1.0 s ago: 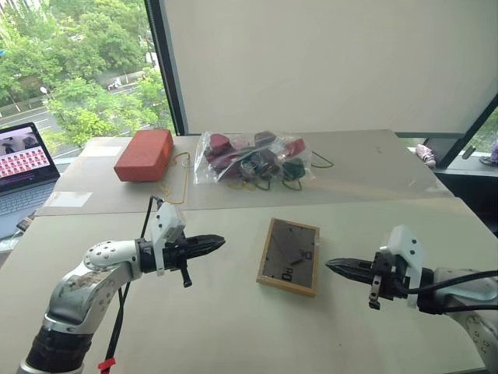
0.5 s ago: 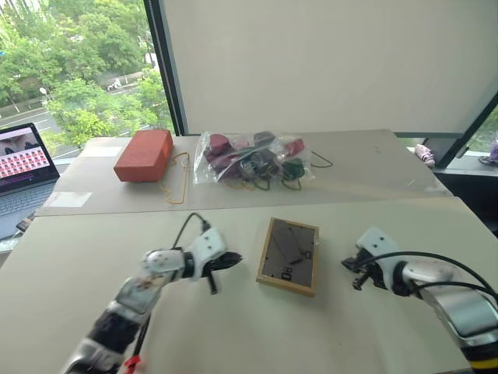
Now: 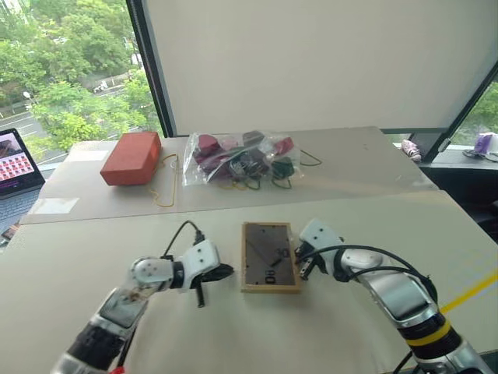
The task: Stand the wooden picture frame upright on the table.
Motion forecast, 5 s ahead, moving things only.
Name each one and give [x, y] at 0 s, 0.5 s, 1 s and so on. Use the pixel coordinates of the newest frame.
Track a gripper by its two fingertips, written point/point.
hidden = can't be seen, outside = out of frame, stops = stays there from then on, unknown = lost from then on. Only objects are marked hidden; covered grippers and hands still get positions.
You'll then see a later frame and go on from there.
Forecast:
wooden picture frame: [269, 257] [256, 262] [252, 265] [255, 265] [254, 266] [253, 265] [249, 266] [242, 267] [244, 265] [246, 266] [249, 270]
left gripper: [233, 269]/[233, 271] [225, 275]/[225, 278] [215, 272]/[214, 283] [218, 259]/[214, 288] [229, 264]/[224, 284] [228, 268]/[224, 284] [227, 264]/[224, 288] [235, 266]/[228, 289] [236, 272]/[232, 284] [238, 273]/[234, 285] [240, 277]/[236, 289]
right gripper: [295, 252]/[294, 255] [282, 255]/[281, 259] [279, 260]/[278, 263] [283, 267]/[283, 270] [282, 271]/[282, 274] [281, 270]/[281, 273] [277, 270]/[277, 273] [274, 267]/[273, 270] [278, 242]/[273, 248] [236, 231]/[222, 250] [231, 245]/[223, 266]

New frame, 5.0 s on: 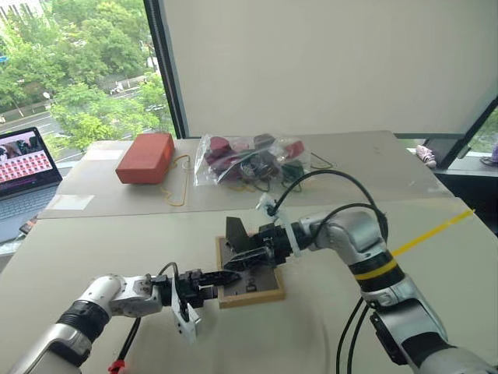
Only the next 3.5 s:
wooden picture frame: [249, 270] [251, 270] [248, 269] [247, 265] [268, 232] [277, 206] [281, 219] [284, 227]
left gripper: [240, 277]/[236, 289] [244, 278]/[238, 291] [239, 275]/[235, 289] [237, 270]/[233, 285] [206, 228]/[220, 256] [201, 233]/[219, 259] [198, 237]/[218, 263] [191, 240]/[214, 263]
right gripper: [231, 245]/[223, 266] [287, 238]/[276, 260] [279, 262]/[285, 295] [258, 259]/[263, 277] [267, 226]/[266, 241] [286, 207]/[284, 211] [314, 222]/[306, 235] [335, 252]/[326, 277]

